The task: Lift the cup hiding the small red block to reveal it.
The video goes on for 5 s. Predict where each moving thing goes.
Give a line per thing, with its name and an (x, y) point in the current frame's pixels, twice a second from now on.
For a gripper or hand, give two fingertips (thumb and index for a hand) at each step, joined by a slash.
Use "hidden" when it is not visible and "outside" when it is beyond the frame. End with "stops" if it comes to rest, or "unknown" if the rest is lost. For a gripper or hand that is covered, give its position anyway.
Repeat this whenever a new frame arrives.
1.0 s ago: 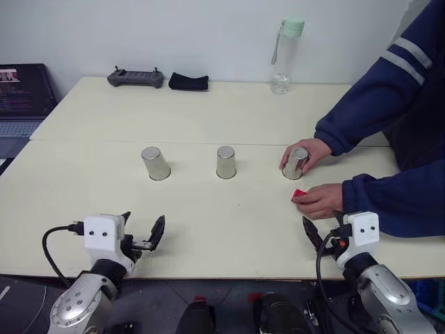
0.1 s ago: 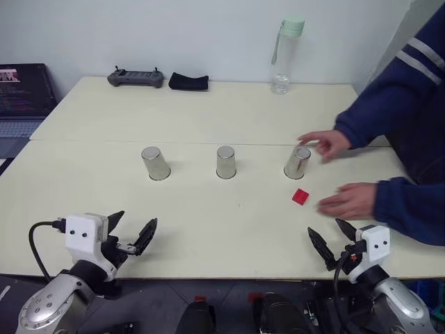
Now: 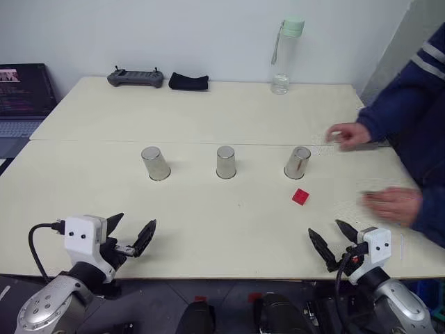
metal cup: (298, 163) (298, 163) (298, 163) (298, 163) (302, 157) (305, 179) hidden (229, 161) stops
metal cup: (227, 162) (227, 162) (227, 162) (227, 162) (227, 162) (227, 162) (239, 166) (307, 159) stops
left gripper: (124, 213)/(156, 220) (125, 213)/(156, 221) (126, 214)/(157, 221) (125, 212)/(156, 221) (127, 211)/(158, 219) (127, 211)/(159, 219) (127, 209)/(159, 219) (128, 209)/(159, 218) (130, 206)/(161, 215) (131, 201)/(161, 212) (145, 189)/(171, 207)
right gripper: (309, 228)/(335, 220) (306, 222)/(333, 214) (304, 216)/(331, 207) (300, 212)/(329, 204) (302, 216)/(331, 208) (306, 223)/(334, 215) (313, 232)/(339, 224) (312, 229)/(339, 221) (292, 214)/(317, 204) (267, 196)/(290, 182) (238, 185)/(258, 170)
hand on the left: (340, 148)/(327, 139) outside outside outside (311, 165)/(288, 159) (314, 186)/(291, 184) (289, 154)/(277, 148) (238, 170)/(220, 164) outside outside outside
hand on the right: (382, 189)/(363, 196) outside outside outside outside (432, 167)/(426, 172) (241, 150)/(227, 157) (314, 148)/(300, 154) outside outside outside

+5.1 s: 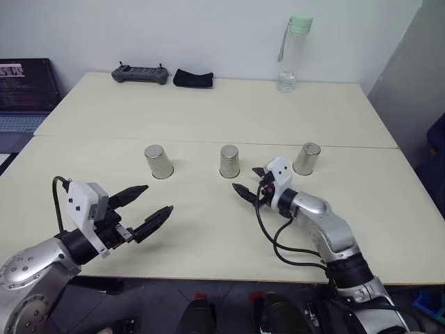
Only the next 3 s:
metal cup: (229, 161) (225, 161) (225, 161) (224, 159) (228, 149) (256, 147) (264, 176)
left gripper: (149, 186)/(173, 206) (139, 184)/(165, 205) (137, 182)/(164, 201) (136, 180)/(163, 199) (136, 181)/(163, 200) (139, 183)/(165, 202) (143, 183)/(169, 202)
right gripper: (232, 183)/(252, 168) (222, 168)/(243, 157) (214, 165)/(234, 154) (212, 155)/(231, 146) (216, 145)/(237, 136) (243, 143)/(265, 132) (252, 172)/(273, 163)

